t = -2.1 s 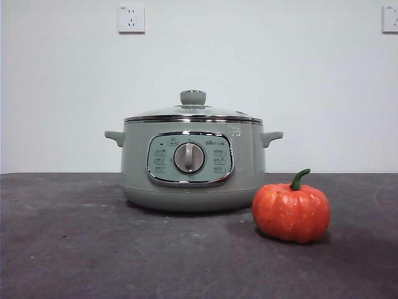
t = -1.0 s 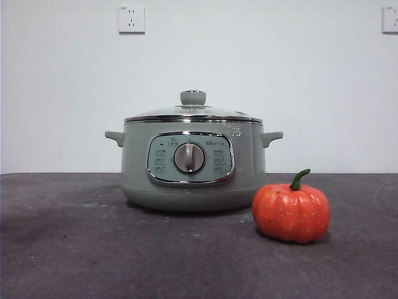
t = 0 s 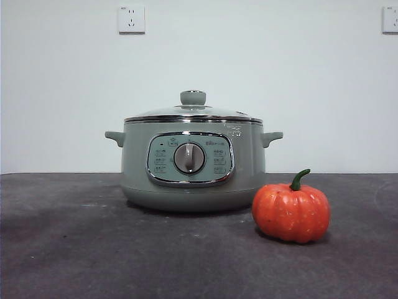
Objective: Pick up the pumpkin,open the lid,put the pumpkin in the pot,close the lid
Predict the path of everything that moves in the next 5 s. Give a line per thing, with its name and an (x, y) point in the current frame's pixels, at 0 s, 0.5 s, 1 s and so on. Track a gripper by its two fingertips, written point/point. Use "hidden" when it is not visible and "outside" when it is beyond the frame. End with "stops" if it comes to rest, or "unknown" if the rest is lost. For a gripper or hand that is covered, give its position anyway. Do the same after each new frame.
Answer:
orange pumpkin: (291, 211) (291, 211) (291, 211) (296, 210) (314, 122) (343, 7) (359, 0) (359, 0) (352, 0) (296, 11) (225, 60)
glass pot lid with knob: (193, 109) (193, 109) (193, 109) (193, 109) (193, 109) (193, 109) (193, 109) (193, 109) (184, 97) (147, 39) hidden
left gripper: outside outside outside outside outside (152, 57)/(190, 37) (177, 104)/(216, 97) (182, 104)/(206, 101) (174, 90)/(197, 86) (136, 23)/(161, 17) outside
right gripper: outside (295, 83)/(350, 115) (263, 188)/(321, 193) (265, 222)/(325, 214) (285, 130)/(344, 129) (314, 8)/(374, 18) outside outside outside (267, 11)/(321, 25) (195, 82)/(236, 94)

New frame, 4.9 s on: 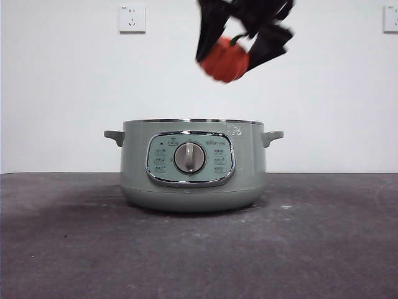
glass pot lid with knob: hidden hidden hidden hidden (146, 34) (181, 86) (195, 107) (193, 109) (192, 109) stops
left gripper: outside outside outside outside (136, 17)/(160, 12) (169, 73)/(192, 69) (184, 100)/(206, 98) (182, 102)/(205, 100) (181, 103)/(204, 100) stops
right gripper: (198, 61)/(240, 76) (184, 145)/(225, 151) (177, 137)/(224, 143) (189, 75)/(234, 78) outside outside outside outside outside outside outside

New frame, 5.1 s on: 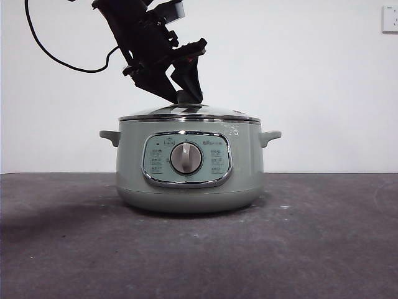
left gripper: (178, 103)/(201, 101) (165, 80)/(202, 70) outside outside outside outside outside outside outside outside outside

